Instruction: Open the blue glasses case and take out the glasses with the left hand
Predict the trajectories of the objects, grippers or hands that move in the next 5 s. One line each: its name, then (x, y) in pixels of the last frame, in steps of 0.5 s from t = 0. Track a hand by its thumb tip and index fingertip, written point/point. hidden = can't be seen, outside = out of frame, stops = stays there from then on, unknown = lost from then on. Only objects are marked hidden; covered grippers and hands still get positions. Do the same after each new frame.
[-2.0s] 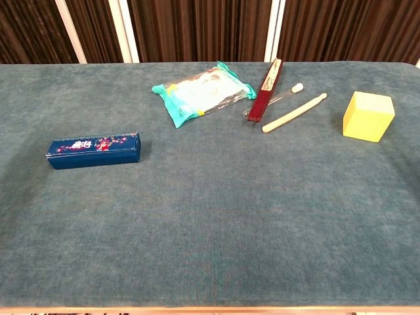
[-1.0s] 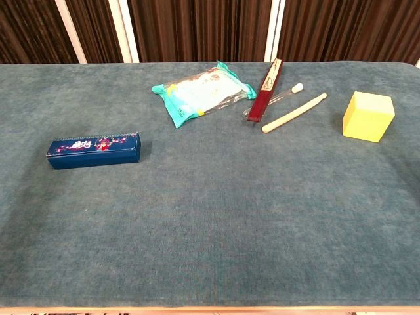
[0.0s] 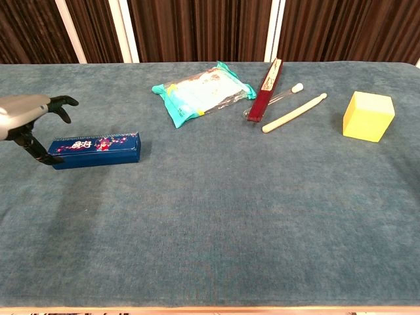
blue glasses case: (94, 151) (94, 151) (94, 150) (94, 150) (94, 150) (96, 149) (97, 149) (97, 149) (99, 145) (102, 141) (102, 142)
left robot hand: (63, 160)/(77, 104) (66, 160)/(79, 104) (64, 156)/(76, 102) (70, 155)/(83, 105) (74, 155)/(89, 108) (75, 152)/(91, 110) (77, 150)/(93, 113) (79, 143)/(95, 111) (88, 127)/(101, 97) (81, 115)/(93, 84) (52, 132)/(76, 92)

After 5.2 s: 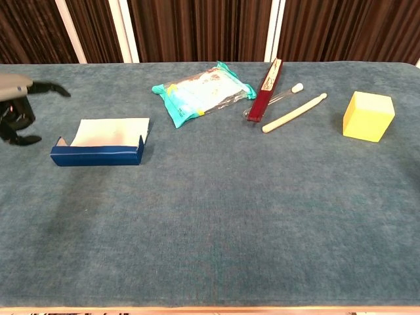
blue glasses case: (102, 142) (102, 143) (101, 144) (91, 161) (88, 180) (95, 184) (95, 185) (93, 192) (91, 201) (93, 205) (93, 205)
wire-rimmed glasses: hidden hidden hidden (102, 161) (109, 170) (114, 171) (113, 172) (109, 175) (103, 180) stops
left robot hand: (40, 138)/(70, 96) (43, 161)/(72, 132) (46, 177)/(72, 148) (54, 195)/(80, 172) (85, 189)/(115, 162) (102, 154)/(134, 120) (94, 158)/(125, 129) (75, 172)/(106, 146) (50, 182)/(83, 157) (44, 183)/(74, 158) (70, 159)/(85, 139)

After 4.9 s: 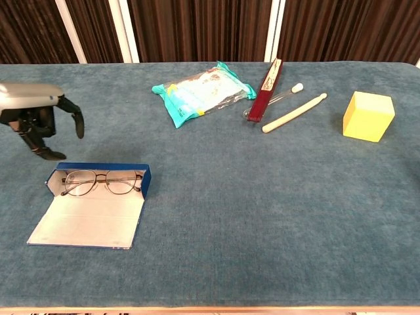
blue glasses case: (93, 205) (93, 205) (93, 205) (93, 205) (92, 204) (89, 199) (78, 176) (62, 159) (54, 161) (59, 159) (59, 159)
wire-rimmed glasses: (101, 182) (101, 182) (101, 182) (101, 182) (101, 182) (98, 177) (85, 155) (64, 152) (48, 177) stops
left robot hand: (65, 157)/(81, 137) (90, 165)/(102, 147) (98, 170)/(108, 155) (98, 172)/(106, 159) (97, 171)/(104, 161) (94, 167)/(101, 157) (81, 144)/(86, 134) (63, 129)/(67, 119) (54, 134)/(60, 119) (54, 138)/(63, 111) (47, 145)/(54, 125)

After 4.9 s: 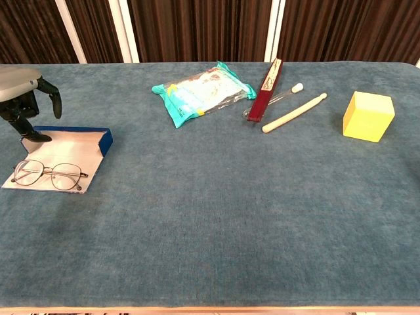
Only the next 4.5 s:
wire-rimmed glasses: (48, 175) (48, 175) (48, 175) (48, 175) (49, 175) (48, 176) (64, 171) (113, 168) (150, 172) (150, 173)
left robot hand: (51, 139)/(58, 117) (37, 163)/(44, 148) (38, 169)/(43, 159) (47, 170)/(50, 162) (52, 172)/(54, 166) (50, 171)/(51, 168) (65, 166)/(65, 163) (114, 162)/(116, 157) (143, 159)/(150, 139) (130, 150)/(144, 112)

